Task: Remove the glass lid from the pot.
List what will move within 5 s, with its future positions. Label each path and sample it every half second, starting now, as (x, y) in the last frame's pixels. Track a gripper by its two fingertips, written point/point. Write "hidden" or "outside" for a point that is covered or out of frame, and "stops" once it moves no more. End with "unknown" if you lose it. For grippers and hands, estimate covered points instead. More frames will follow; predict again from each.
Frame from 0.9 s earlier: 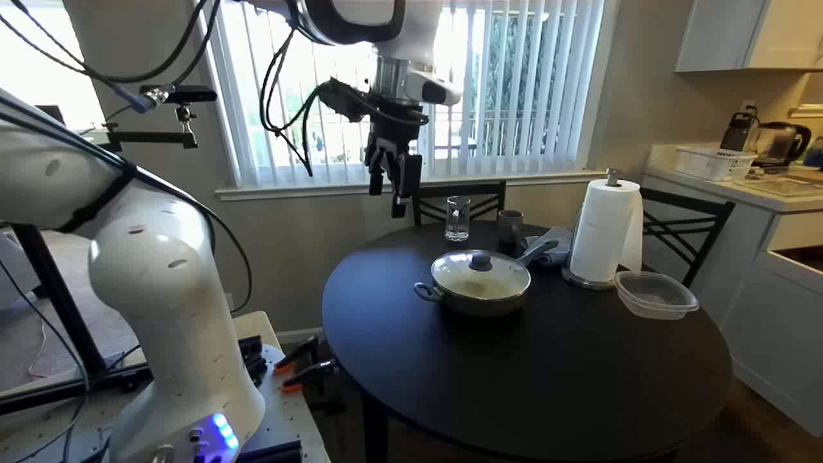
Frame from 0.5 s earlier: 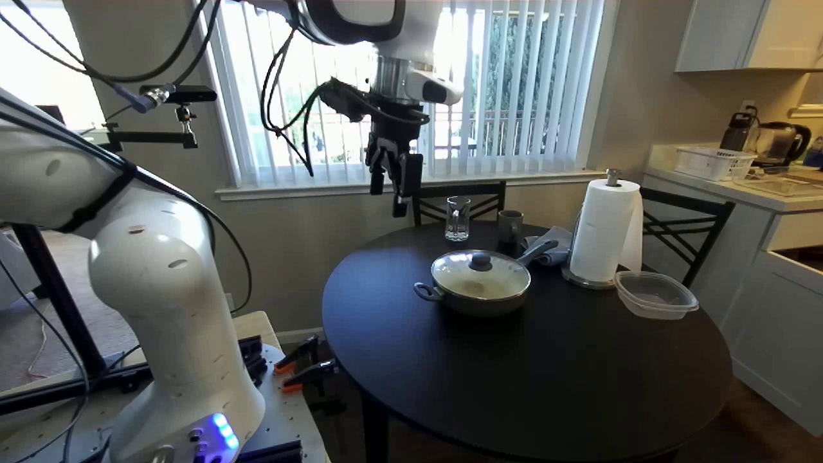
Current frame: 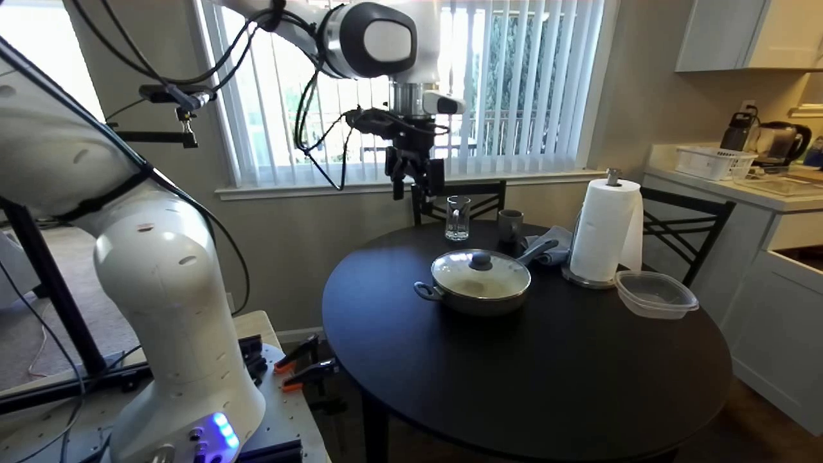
gripper: (425, 214)/(400, 201) (458, 235)/(430, 225) (471, 239)/(444, 231) (472, 240)/(445, 232) (475, 255)/(448, 246) (484, 265)/(457, 257) (497, 260)/(468, 253) (504, 263)/(475, 255) (499, 261)/(471, 252) (497, 261)/(469, 252) (491, 264)/(470, 257)

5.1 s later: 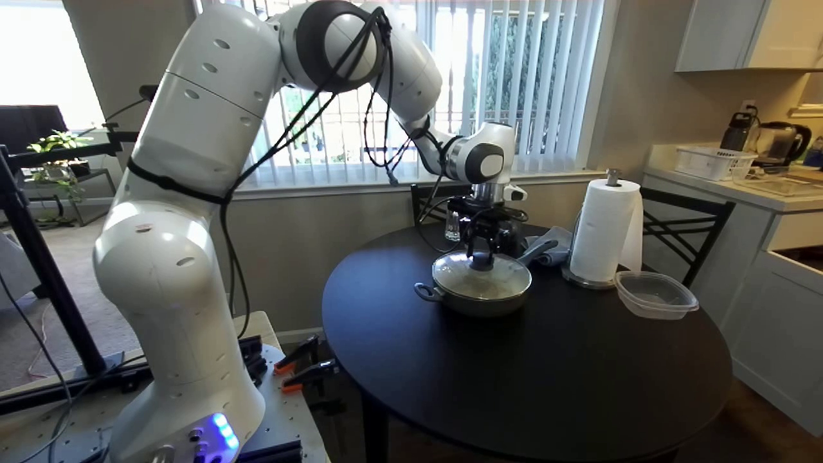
glass pot lid with knob: (481, 274) (481, 274) (477, 267) (480, 268) (490, 279) (500, 289) (504, 316) (508, 336) (511, 360) (512, 364) (513, 368)
gripper: (490, 264)/(471, 257) (489, 264)/(472, 258) (486, 259)/(469, 253) (481, 248)/(464, 243) (496, 253)/(478, 247) (509, 272)/(492, 262) (511, 305)/(495, 290) (514, 325)/(499, 307) (517, 350)/(502, 331) (518, 360)/(503, 342) (530, 356)/(506, 329)

